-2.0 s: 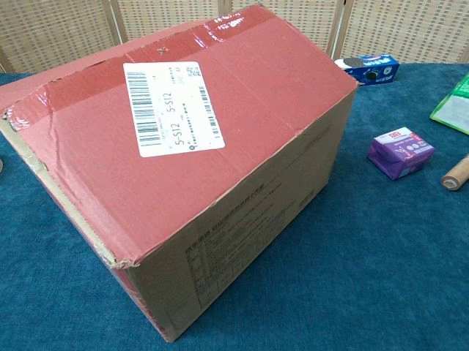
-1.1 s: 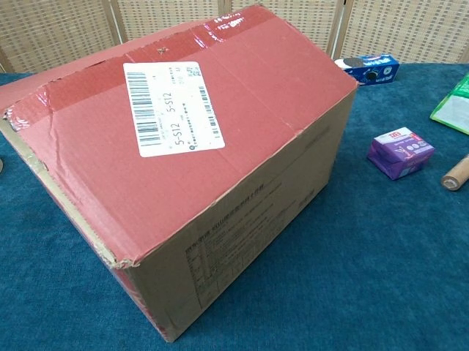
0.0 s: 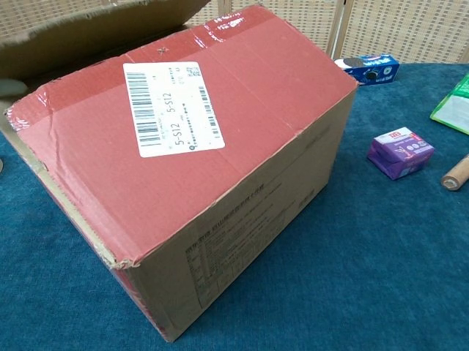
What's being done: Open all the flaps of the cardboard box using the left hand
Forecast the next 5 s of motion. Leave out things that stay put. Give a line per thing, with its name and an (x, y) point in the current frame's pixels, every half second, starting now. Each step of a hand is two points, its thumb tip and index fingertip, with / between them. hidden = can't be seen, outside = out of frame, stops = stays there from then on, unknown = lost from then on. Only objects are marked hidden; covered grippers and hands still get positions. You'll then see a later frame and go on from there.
red and brown cardboard box: (172, 148) (170, 147) (170, 147) (176, 154) (176, 154) (176, 154) (176, 150) (175, 141) (175, 135) (178, 132) (214, 170)
left robot hand: (25, 88)/(33, 0) outside outside outside outside (81, 29)/(104, 19) (104, 51)/(109, 22) (138, 45)/(152, 3) (209, 47)/(213, 0) (280, 60)/(271, 0) (331, 84)/(317, 6)

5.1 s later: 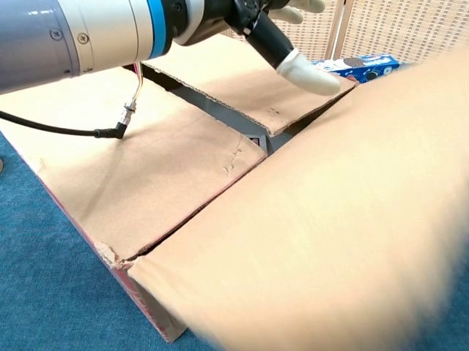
red and brown cardboard box: (220, 176) (208, 179) (205, 178) (205, 178) (206, 176) (208, 167) (208, 168) (205, 178) stops
left robot hand: (338, 88)/(322, 7) (259, 90)/(260, 0) (166, 102)/(219, 1) (156, 88)/(194, 3) (169, 58)/(194, 0) outside outside outside outside (194, 16)/(175, 32) (213, 43)/(185, 67)

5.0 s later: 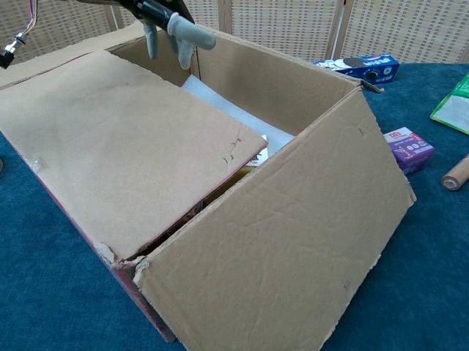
red and brown cardboard box: (205, 178) (205, 178) (204, 178) (195, 174) (189, 170) (188, 172) (188, 172) (195, 172) (203, 178) (183, 192) (183, 192)
yellow sponge pack: (224, 173) (224, 173) (224, 173) (216, 171) (216, 171) (212, 173) (212, 173) (203, 171) (189, 169) (208, 175) (208, 175)
wrapped bread roll: (167, 227) (167, 227) (167, 227) (162, 225) (162, 225) (160, 230) (160, 230) (148, 237) (129, 246) (150, 232) (150, 232)
yellow spice box: hidden hidden hidden hidden hidden hidden (138, 178) (130, 179) (116, 183) (130, 184) (130, 184)
left robot hand: (213, 43)/(185, 67) (195, 76)/(168, 91) (164, 61)/(139, 79) (133, 15)/(107, 38) outside outside outside outside outside outside outside

